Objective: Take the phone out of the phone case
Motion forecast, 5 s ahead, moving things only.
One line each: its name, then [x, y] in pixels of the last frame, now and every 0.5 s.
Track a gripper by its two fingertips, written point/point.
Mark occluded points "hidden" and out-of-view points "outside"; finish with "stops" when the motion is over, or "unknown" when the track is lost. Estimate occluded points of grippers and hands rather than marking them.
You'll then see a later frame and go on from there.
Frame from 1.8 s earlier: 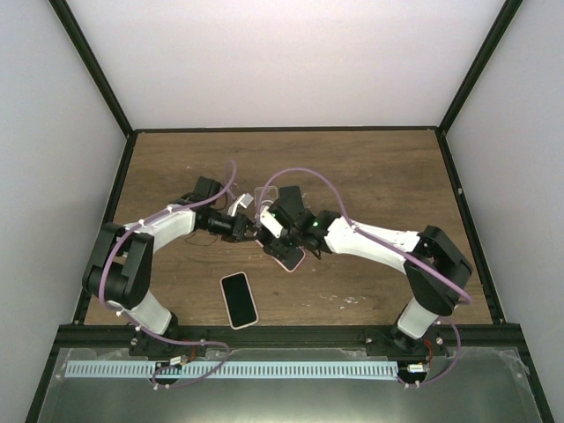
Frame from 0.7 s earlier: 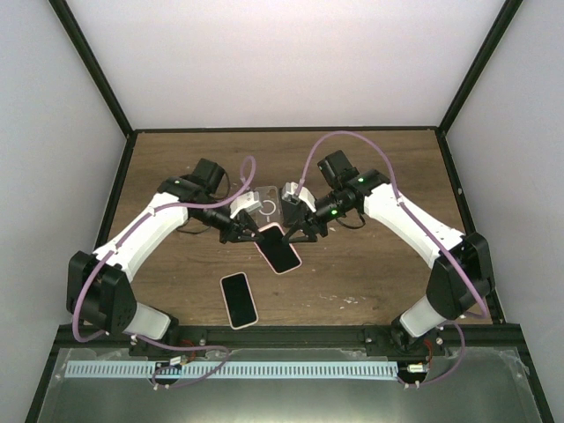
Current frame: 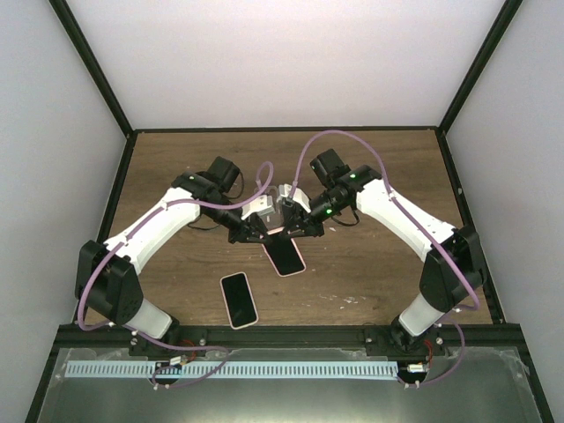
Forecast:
pink phone case: [284, 252] [281, 227] [279, 206] [281, 209] [282, 211] [282, 207] [283, 203] [284, 202] [284, 203] [282, 207] [274, 196]
blue phone with black screen: [284, 252] [281, 227] [279, 206] [281, 209] [282, 211] [282, 207] [283, 203] [284, 202] [284, 203] [282, 207] [274, 195]
robot's left gripper: [270, 239]/[270, 241] [255, 208]/[259, 219] [263, 210]/[266, 219] [271, 216]/[272, 217] [273, 218]/[273, 220] [262, 216]/[264, 222] [259, 223]/[261, 229] [259, 219]/[261, 222] [263, 217]/[265, 223] [274, 216]/[275, 220] [271, 209]/[272, 209]
robot's right gripper: [281, 237]/[281, 233] [284, 212]/[284, 210] [288, 184]/[288, 182] [290, 188]/[289, 186] [288, 198]/[287, 194] [288, 193]/[288, 192] [288, 188]/[288, 187] [288, 190]/[288, 188] [289, 189]/[289, 188] [288, 193]/[287, 192] [282, 186]/[281, 184]

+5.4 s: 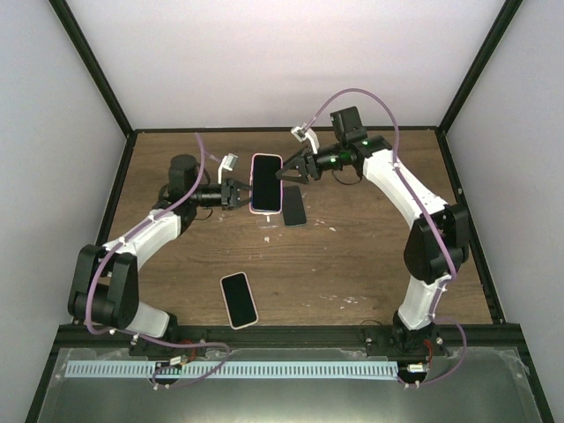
pink phone case: [266, 183] [262, 178] [259, 177] [257, 176] [256, 178] [248, 180] [234, 185] [235, 197] [240, 204] stops
blue phone with black screen: [266, 182] [262, 177] [259, 176] [257, 175] [259, 176] [264, 168] [275, 155] [285, 155] [287, 157] [285, 161] [273, 164]
robot's left gripper: [262, 194]/[263, 194] [259, 189]/[260, 188] [258, 185]/[258, 184] [256, 184]/[257, 182] [256, 181]/[256, 180] [253, 185]/[253, 184] [230, 199]/[231, 198] [231, 210]/[233, 209] [234, 214]/[244, 209] [216, 185]/[231, 171] [234, 166]/[239, 150]
robot's right gripper: [277, 176]/[283, 167] [264, 180]/[275, 162] [253, 198]/[262, 176] [255, 192]/[262, 174] [258, 183]/[259, 178] [262, 175]/[263, 172] [282, 158]/[284, 155] [295, 158]/[297, 156] [293, 160]/[295, 157] [283, 165]/[284, 163] [265, 177]/[265, 174]

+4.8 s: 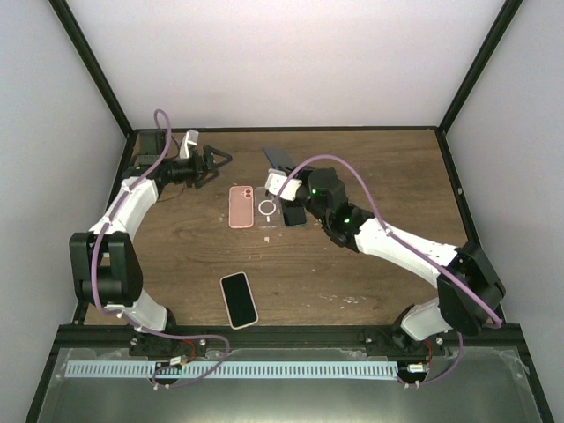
blue phone with black screen: [282, 165] [263, 163] [255, 163] [251, 159] [255, 153] [273, 155] [302, 164] [318, 176] [322, 196] [316, 201] [313, 203]
robot's left gripper: [219, 173]/[231, 158] [242, 167]/[246, 153] [250, 165]/[251, 163] [244, 162]/[244, 160] [248, 157]/[248, 157] [270, 158]/[270, 159] [271, 155]/[274, 163] [229, 161]/[243, 172] [222, 176]/[238, 193] [225, 195]/[237, 213] [233, 221]/[228, 250]
robot's right gripper: [279, 169]/[280, 166] [261, 177]/[261, 175] [257, 183]/[258, 179] [269, 198]/[274, 175] [274, 158]/[291, 127] [281, 163]/[285, 157] [297, 160]/[298, 160] [327, 189]/[328, 189] [326, 202]/[327, 202] [316, 203]/[317, 204] [308, 202]/[322, 209]

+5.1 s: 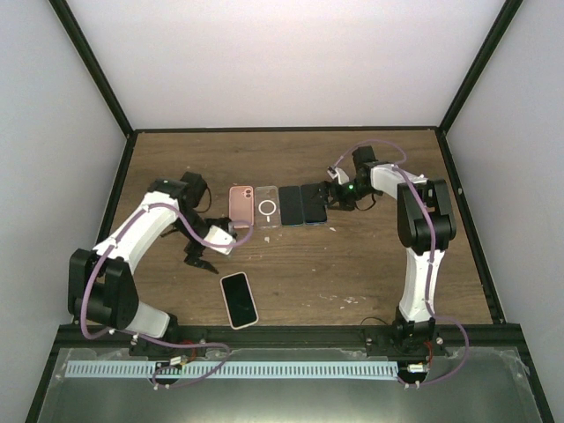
phone in cream case: [239, 300] [239, 300] [238, 301] [241, 301] [247, 289] [265, 252] [272, 240] [272, 237] [277, 210] [289, 150] [288, 140]
robot's left gripper: [235, 242]/[218, 272] [243, 278]/[215, 300] [254, 287]/[224, 304] [251, 290]/[222, 300] [255, 278]/[231, 287] [271, 235]/[248, 248] [278, 224]/[256, 238] [277, 222]/[255, 236] [269, 184]/[253, 214] [253, 144]/[265, 173] [277, 145]/[281, 150]
robot's right gripper: [310, 202]/[329, 208] [321, 204]/[342, 206] [325, 203]/[346, 206] [326, 202]/[347, 205] [322, 194]/[337, 195] [299, 226]/[305, 225] [282, 232]/[287, 232] [276, 231]/[278, 231] [286, 206]/[286, 206] [300, 149]/[300, 149] [299, 140]/[298, 140]

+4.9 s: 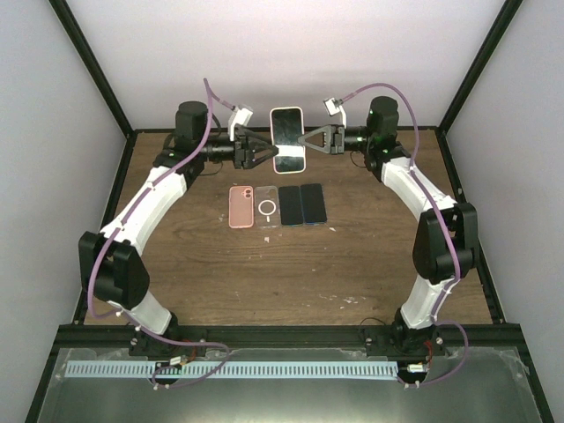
phone in cream case: [288, 140] [290, 142] [299, 178] [298, 176] [298, 174] [298, 170] [295, 164] stops
robot's left gripper: [273, 144]/[278, 151] [285, 154]/[285, 154] [290, 185]/[290, 186] [285, 184]/[286, 188] [274, 195]/[276, 201] [273, 192]/[275, 196] [270, 183]/[272, 188] [258, 183]/[263, 190] [267, 185]/[269, 194] [272, 188]/[274, 193] [276, 181]/[278, 185]
robot's right gripper: [299, 141]/[299, 141] [301, 144]/[299, 142] [296, 156]/[296, 153] [297, 164]/[297, 163] [298, 156]/[297, 155] [297, 154]/[297, 154] [295, 147]/[295, 146] stops

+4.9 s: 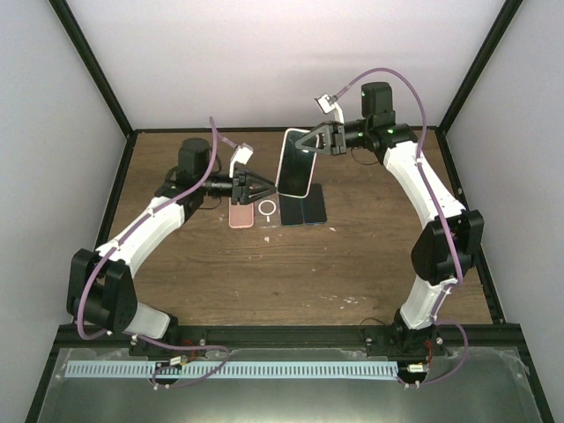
phone in cream case: [296, 163] [282, 181] [283, 178] [285, 173] [285, 173] [287, 170] [289, 168] [289, 167] [290, 176] [285, 169] [264, 161]
robot's left gripper: [274, 185]/[276, 190] [279, 172]/[280, 176] [268, 175]/[268, 181] [258, 199]/[260, 207] [265, 201]/[267, 208] [267, 199]/[268, 205] [269, 195]/[270, 200] [269, 190]/[271, 195] [281, 190]/[282, 194] [283, 183]/[283, 184] [262, 169]/[262, 169]
robot's right gripper: [294, 146]/[294, 145] [287, 161]/[286, 160] [275, 168]/[274, 168] [285, 154]/[284, 153] [282, 155]/[281, 154] [284, 154]/[283, 153] [287, 151]/[286, 150] [286, 149]/[285, 148] [287, 161]/[286, 161] [286, 159]/[285, 158] [290, 154]/[297, 143]

